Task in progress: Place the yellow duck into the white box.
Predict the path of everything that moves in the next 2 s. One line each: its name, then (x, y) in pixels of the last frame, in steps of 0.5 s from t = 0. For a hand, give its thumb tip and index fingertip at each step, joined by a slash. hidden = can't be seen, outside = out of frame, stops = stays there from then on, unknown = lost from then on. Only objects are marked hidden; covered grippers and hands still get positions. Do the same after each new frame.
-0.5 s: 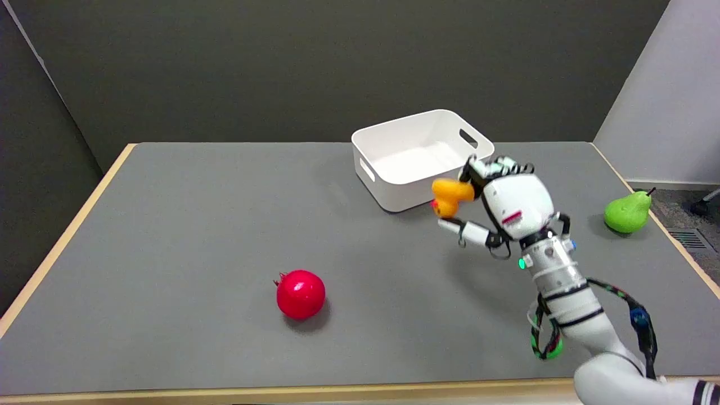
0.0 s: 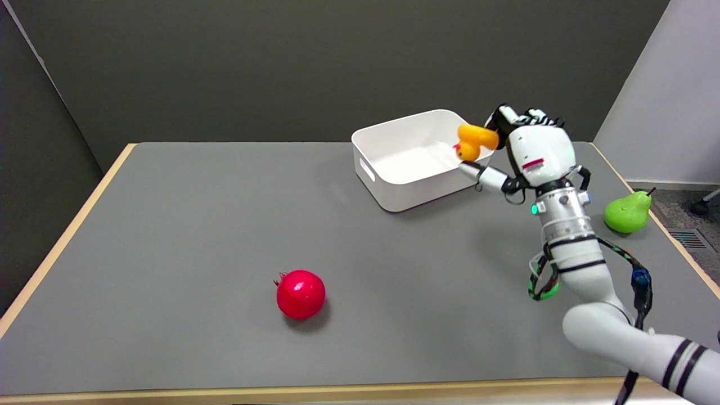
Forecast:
yellow rubber duck: (476, 141) (470, 121) (435, 123) (428, 158) (423, 180)
white robot hand: (460, 166)/(487, 126) (456, 145)/(481, 110) (423, 145)/(447, 111) (421, 144)/(449, 102) (420, 143)/(451, 96)

